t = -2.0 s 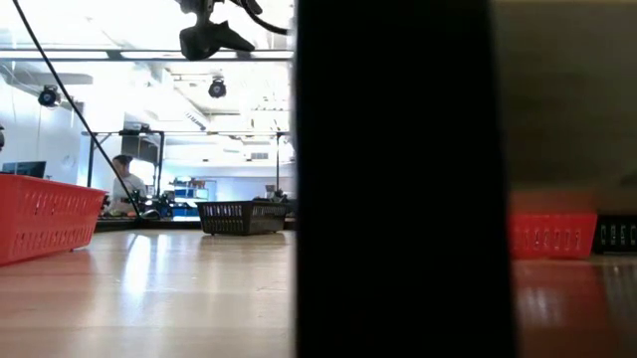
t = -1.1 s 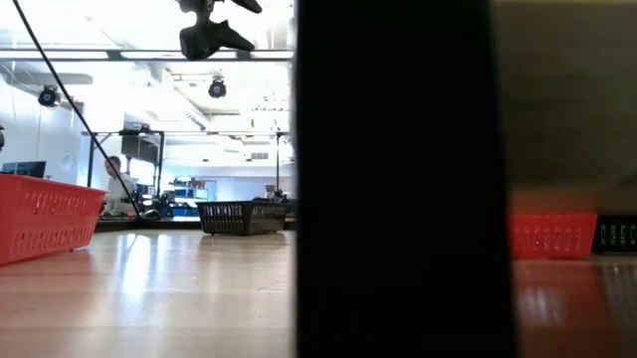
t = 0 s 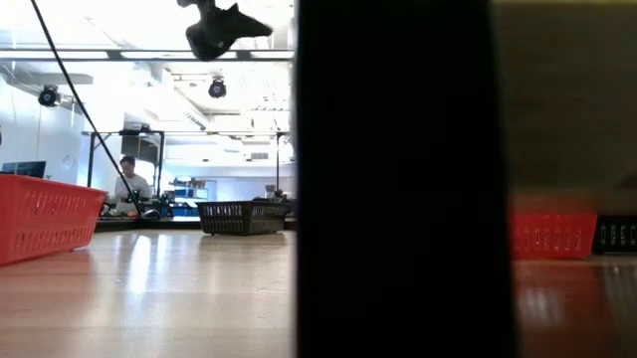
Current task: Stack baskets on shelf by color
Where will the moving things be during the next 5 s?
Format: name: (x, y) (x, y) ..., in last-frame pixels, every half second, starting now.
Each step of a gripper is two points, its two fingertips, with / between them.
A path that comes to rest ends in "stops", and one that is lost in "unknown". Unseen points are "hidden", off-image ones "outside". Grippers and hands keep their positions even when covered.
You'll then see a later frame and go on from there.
red plastic basket: (538, 229) (518, 217) (493, 199) hidden hidden hidden hidden hidden hidden hidden hidden
robot's left gripper: (269, 31)/outside (321, 72)/(321, 29) (324, 113)/(339, 74) (322, 82)/(334, 38) (311, 45)/outside (289, 29)/outside (240, 79)/(252, 47) (204, 183)/(225, 172) (201, 221)/(223, 215) (226, 221)/(229, 220) (319, 127)/(319, 127)
robot's right gripper: (462, 202)/(459, 203) (469, 232)/(469, 232) (456, 127)/(456, 127) (541, 1)/(541, 2) outside outside (608, 26)/(577, 47) (464, 0)/(472, 8) (460, 20)/(465, 23) (475, 1)/(479, 6) outside

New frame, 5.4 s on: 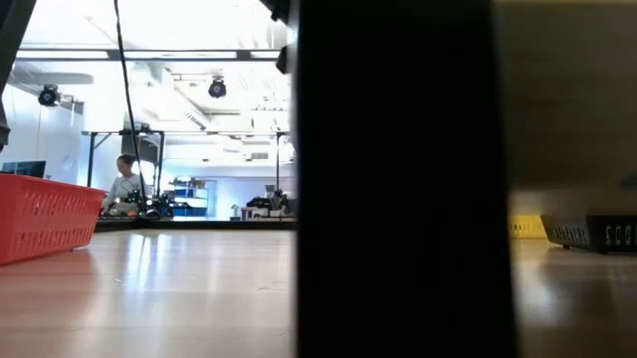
robot's left gripper: (352, 64)/(352, 64) (367, 69)/(367, 69) (376, 66)/(376, 66) (401, 36)/(404, 31) (391, 17)/outside (380, 9)/outside stops
robot's right gripper: outside outside (426, 44)/(436, 47) (441, 52)/(441, 52) (496, 71)/(496, 71) outside outside outside outside outside outside

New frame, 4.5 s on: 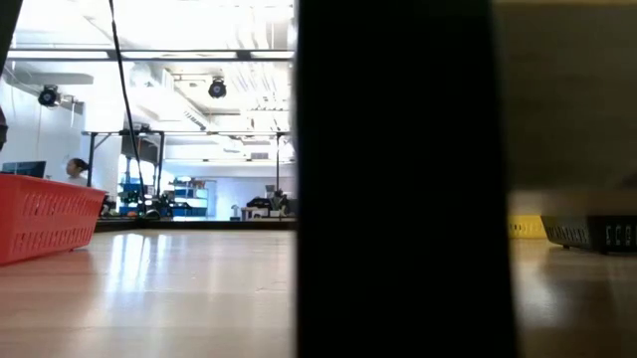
robot's left gripper: (379, 14)/outside (381, 13)/outside (356, 5)/outside (322, 20)/outside (303, 19)/outside (300, 17)/outside (281, 2)/outside (229, 11)/outside (220, 33)/(230, 5) (214, 42)/(222, 13) (216, 43)/(224, 13)
robot's right gripper: outside outside (559, 65)/(561, 70) (539, 160)/(551, 159) (535, 201)/(552, 200) (533, 210)/(533, 210) (454, 136)/(454, 136) (404, 38)/(404, 38) outside (445, 35)/(445, 37) (433, 58)/(433, 59)

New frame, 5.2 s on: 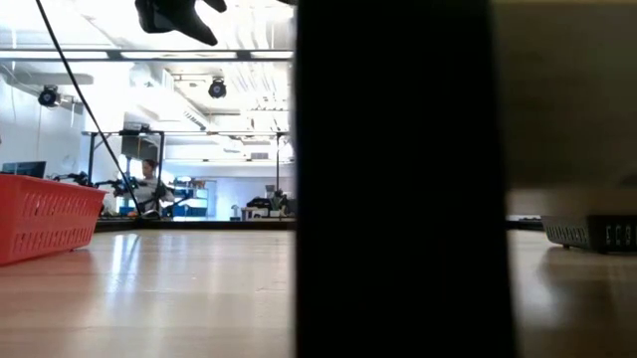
red plastic basket: (36, 218) (36, 218) (36, 218) (36, 218) (36, 218) (36, 218) (36, 218) (36, 218) (36, 218) (89, 194) (191, 133)
robot's left gripper: (216, 42)/(224, 12) (224, 33)/outside (251, 18)/outside (274, 10)/outside (274, 10)/outside (269, 9)/outside (63, 52)/(95, 22) outside outside outside (150, 145)/(150, 145)
robot's right gripper: (427, 73)/(427, 74) (421, 79)/(409, 94) (423, 86)/(417, 92) (419, 153)/(419, 153) (425, 135)/(425, 135) (411, 115)/(411, 116) (424, 45)/(424, 45) (427, 65)/(427, 65) (419, 48)/(419, 48) (399, 28)/(399, 28) (349, 33)/(351, 43)

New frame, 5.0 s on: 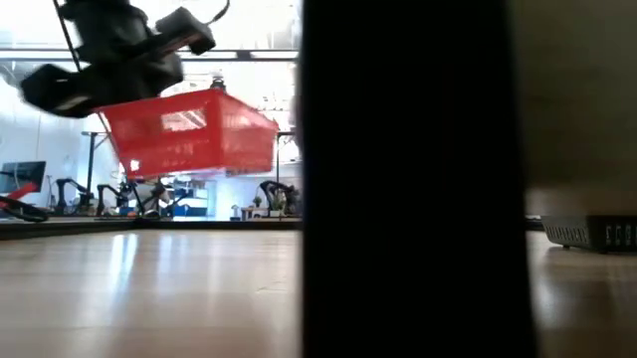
red plastic basket: (191, 133) (231, 102) (247, 94) (313, 122) hidden hidden hidden hidden hidden hidden hidden
robot's left gripper: (150, 145)/(150, 145) (198, 117)/(198, 117) (214, 111)/(214, 111) (222, 96)/(243, 75) (218, 97)/(240, 74) (219, 101)/(241, 78) (219, 103)/(242, 80) (218, 103)/(241, 79) (218, 103)/(241, 80) (218, 103)/(241, 80) (224, 99)/(247, 74)
robot's right gripper: (349, 33)/(351, 43) (274, 94)/(283, 102) (273, 127)/(274, 128) (308, 144)/(308, 144) (413, 133)/(413, 133) (512, 14)/(512, 14) (569, 4)/(569, 4) (594, 73)/(593, 74) (610, 78)/(592, 90) outside/(572, 11) (557, 95)/(554, 98)

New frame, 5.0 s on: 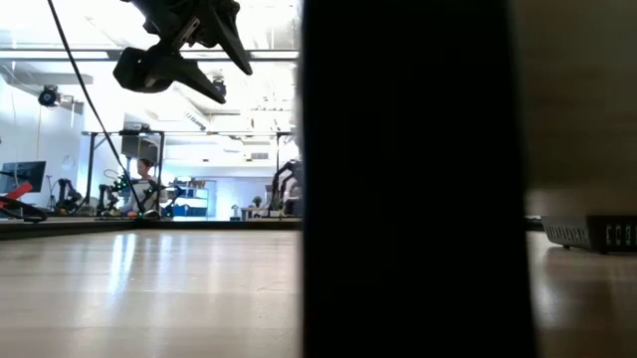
black plastic basket: (601, 229) (601, 229) (614, 229) (626, 223) (629, 226) (629, 231) (617, 231) hidden hidden hidden hidden
wooden shelf with black frame: (476, 159) (476, 159) (476, 159) (423, 159) (388, 159) stops
robot's left gripper: (224, 99)/(247, 74) (227, 96)/(249, 71) (226, 96)/(249, 70) (226, 96)/(249, 70) (226, 96)/(248, 71) (226, 96)/(248, 71) (225, 97)/(248, 71) (226, 96)/(247, 71) (229, 90)/(246, 64) (230, 83)/(241, 55) (230, 78)/(237, 49)
robot's right gripper: (557, 95)/(554, 98) (576, 174)/(575, 174) (578, 218)/(572, 216) (593, 201)/(585, 205) (599, 188)/(585, 195) (600, 178)/(580, 187) (572, 220)/(562, 222) (555, 178)/(555, 178) (575, 72)/(575, 72) outside outside

